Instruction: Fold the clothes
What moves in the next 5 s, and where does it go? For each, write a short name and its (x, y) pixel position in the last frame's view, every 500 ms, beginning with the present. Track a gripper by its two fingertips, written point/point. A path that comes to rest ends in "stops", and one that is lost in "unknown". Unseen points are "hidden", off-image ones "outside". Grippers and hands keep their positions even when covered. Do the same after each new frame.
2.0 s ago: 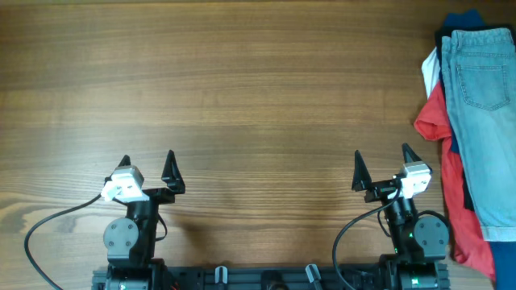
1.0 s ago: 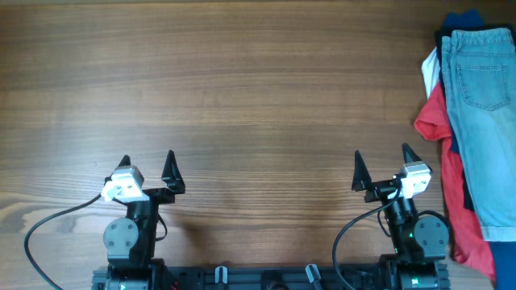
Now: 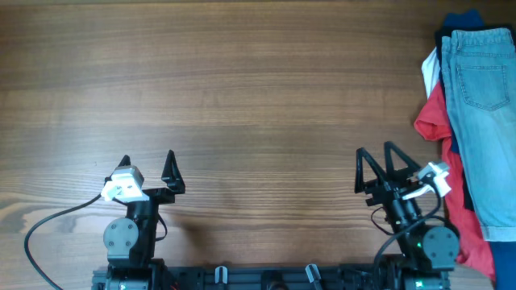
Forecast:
light blue denim shorts: (486, 129) (486, 129) (486, 129) (486, 129) (486, 129) (448, 125) (365, 116) (285, 129) (285, 129) (282, 132) (265, 145)
right gripper: (360, 148)/(388, 142) (409, 49)/(448, 52) (447, 24)/(478, 23) (444, 40)/(465, 42) (448, 43)/(456, 44) (400, 45)/(406, 47) (296, 52)/(301, 55) (198, 111)/(202, 111) (210, 110)/(215, 105) (223, 119)/(227, 113) (250, 118)/(254, 100)

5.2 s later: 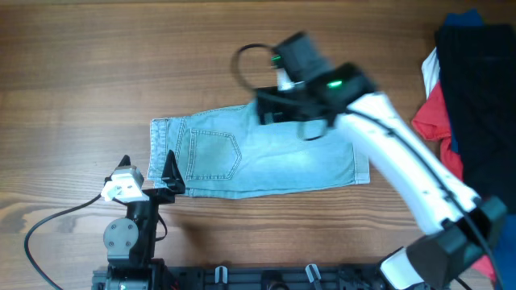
light blue denim shorts: (258, 151) (258, 151) (258, 151) (263, 152) (271, 150) (268, 146) (250, 148) (241, 147) stops
left gripper: (127, 155)/(171, 150) (127, 155)/(171, 150) (127, 155)/(171, 150) (127, 155)/(171, 150) (127, 155)/(171, 150) (127, 155)/(171, 150) (127, 155)/(171, 150) (127, 155)/(171, 150) (127, 155)/(171, 150) (127, 155)/(171, 150) (170, 151)/(208, 178)
right gripper: (261, 118)/(264, 95) (339, 138)/(343, 114) (349, 147)/(353, 134) (359, 141)/(360, 136) (350, 131)/(351, 126) (317, 121)/(319, 116) (242, 132)/(243, 127) (210, 138)/(211, 133) (201, 137)/(208, 120) (324, 150)/(335, 120) (353, 140)/(366, 109)

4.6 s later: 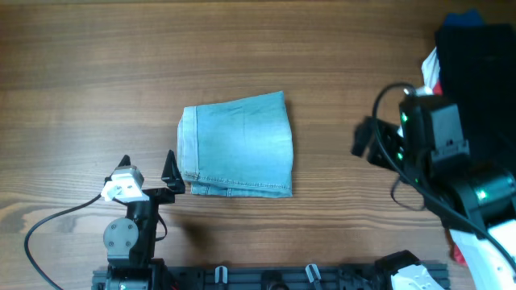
light blue denim shorts: (238, 147) (238, 147) (238, 147) (238, 147) (238, 147) (178, 115) (118, 83) (106, 85) (106, 85) (107, 78) (110, 57)
left gripper: (127, 155)/(171, 150) (181, 150)/(218, 184) (202, 121)/(244, 130) (226, 127)/(258, 141) (216, 122)/(237, 130) (153, 110)/(166, 116) (90, 97)/(95, 101) (36, 85)/(50, 98) (61, 121)/(66, 143) (98, 117)/(97, 139) (111, 96)/(116, 112)
right gripper: (355, 153)/(367, 121) (353, 137)/(366, 106) (346, 113)/(360, 82) (357, 110)/(373, 79) stops

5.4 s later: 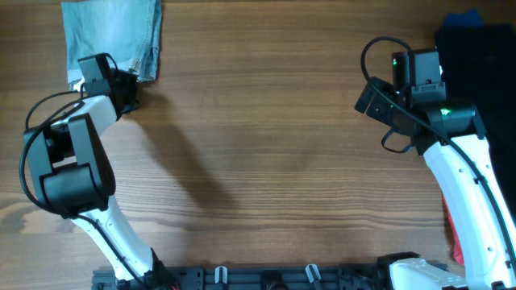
left gripper: (121, 79)/(131, 90) (100, 81)/(113, 94) (90, 79)/(103, 88) (94, 90)/(112, 98) (111, 118)/(140, 129) (128, 146)/(169, 160) (136, 160)/(183, 170) (130, 150)/(176, 151) (132, 152)/(176, 149) stops
right gripper: (357, 110)/(373, 79) (357, 110)/(373, 79) (357, 110)/(373, 79) (357, 110)/(373, 79) (357, 110)/(373, 79) (357, 110)/(373, 79) (357, 110)/(373, 79) (357, 110)/(373, 79) (357, 110)/(373, 79) (357, 110)/(373, 79) (368, 126)/(393, 118)

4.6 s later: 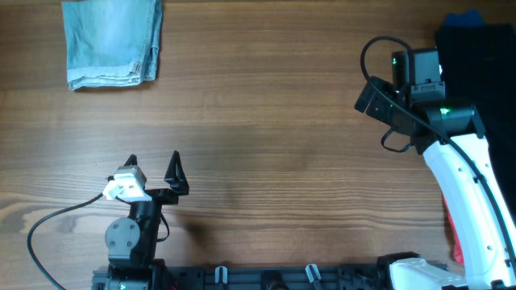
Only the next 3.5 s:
right gripper: (357, 110)/(373, 79) (371, 130)/(397, 127) (379, 146)/(415, 162) (373, 142)/(412, 150) (377, 142)/(418, 148) stops

